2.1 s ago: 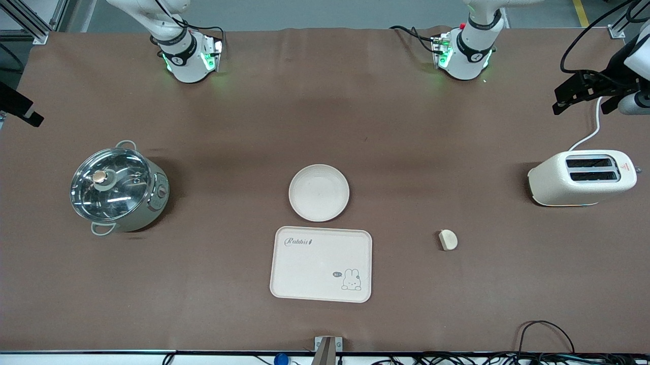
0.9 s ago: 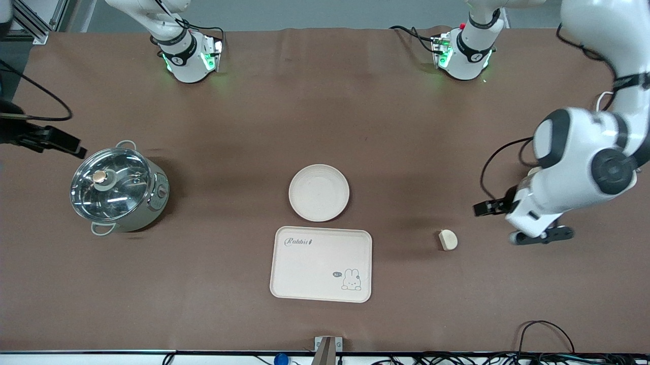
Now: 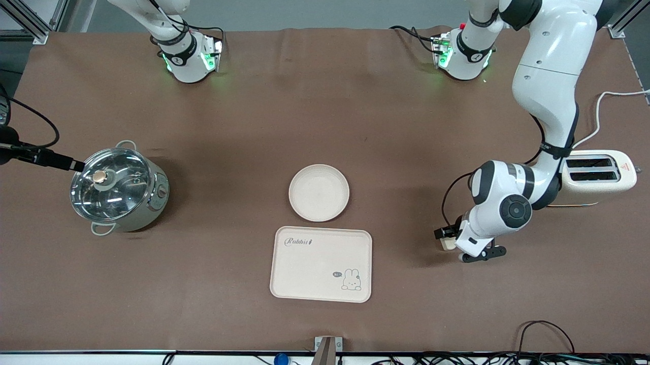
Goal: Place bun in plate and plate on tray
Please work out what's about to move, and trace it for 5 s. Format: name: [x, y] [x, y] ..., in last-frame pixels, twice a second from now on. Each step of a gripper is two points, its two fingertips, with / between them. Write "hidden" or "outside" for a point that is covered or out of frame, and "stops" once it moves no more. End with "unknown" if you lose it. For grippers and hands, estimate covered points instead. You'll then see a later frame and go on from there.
small cream bun: [448, 239] [448, 239] [417, 236] [360, 221] hidden [325, 190] stops
robot's left gripper: [440, 235]/[463, 230] [444, 240]/[455, 237] [415, 234]/[419, 232] [345, 210]/[350, 208] [321, 187]/[328, 185] [317, 210]/[340, 200] [404, 229]/[436, 218] [505, 188]/[547, 181] [567, 125]/[616, 122] [578, 104]/[626, 101] [572, 106]/[618, 103]
robot's right gripper: [54, 159]/[83, 167] [128, 183]/[157, 188] [205, 179]/[231, 184] [250, 178]/[276, 182] [266, 188]/[291, 192] [271, 184]/[294, 187] [276, 183]/[298, 186] [280, 185]/[299, 188] [281, 190]/[298, 193] [285, 189]/[297, 191] [288, 189]/[295, 190]

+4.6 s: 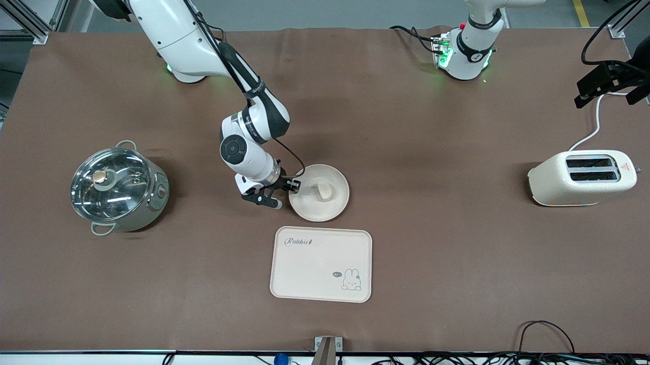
small cream bun: [325, 190] [325, 194] [324, 200] [319, 207] [325, 209] [322, 234] [323, 249] [323, 262] [321, 279] stops
round cream plate: [319, 193] [319, 196] [318, 200] [313, 207] [319, 209] [315, 234] [317, 248] [317, 262] [315, 279] stops
robot's left gripper: [578, 104]/[626, 101] [570, 106]/[616, 104] [566, 108]/[611, 105] [549, 113]/[594, 113] [547, 115]/[592, 115] [551, 115]/[597, 115] [556, 115]/[602, 115] [555, 116]/[601, 116] [550, 120]/[595, 120] [546, 124]/[590, 124] [545, 125]/[590, 125]
robot's right gripper: [286, 188]/[296, 191] [290, 189]/[294, 190] [292, 191]/[293, 192] [286, 196]/[288, 197] [293, 197]/[294, 198] [287, 223]/[288, 223] [290, 231]/[291, 232] [298, 239]/[299, 240] [293, 260]/[294, 260] [292, 261]/[295, 264] [285, 257]/[296, 265]

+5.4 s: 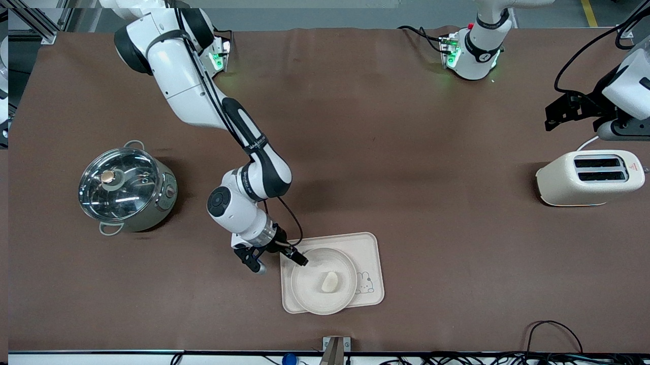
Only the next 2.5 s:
robot's left gripper: [540, 127]/[585, 128] [551, 127]/[596, 126] [567, 127]/[613, 125] [566, 125]/[612, 123] [566, 120]/[612, 118] [557, 117]/[603, 116]
robot's right gripper: [280, 249]/[297, 263] [254, 238]/[274, 253] [197, 219]/[224, 232] [70, 214]/[102, 222] outside outside/[28, 132]

